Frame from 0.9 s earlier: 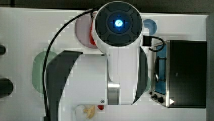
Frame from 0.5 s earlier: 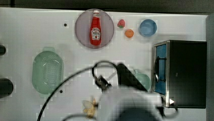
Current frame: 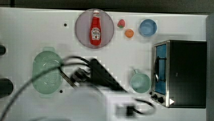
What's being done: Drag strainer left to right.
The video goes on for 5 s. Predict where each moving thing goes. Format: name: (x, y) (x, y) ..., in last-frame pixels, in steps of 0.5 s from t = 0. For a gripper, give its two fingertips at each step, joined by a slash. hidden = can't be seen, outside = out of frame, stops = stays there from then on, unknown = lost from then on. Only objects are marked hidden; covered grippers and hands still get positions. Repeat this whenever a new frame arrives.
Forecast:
green oval strainer: (48, 72) (48, 72) (48, 72) (48, 72) (49, 72) (51, 72) (58, 69) (69, 68) (85, 71) (99, 72) (115, 72)
gripper: (104, 97)/(85, 76) (61, 89)/(52, 73) (43, 92)/(38, 76) (47, 83)/(44, 69) (60, 77)/(60, 63) (61, 76)/(61, 62) (68, 76)/(69, 62) (80, 74)/(81, 61) (92, 77)/(93, 64) (104, 77)/(105, 64) (123, 77)/(124, 64)

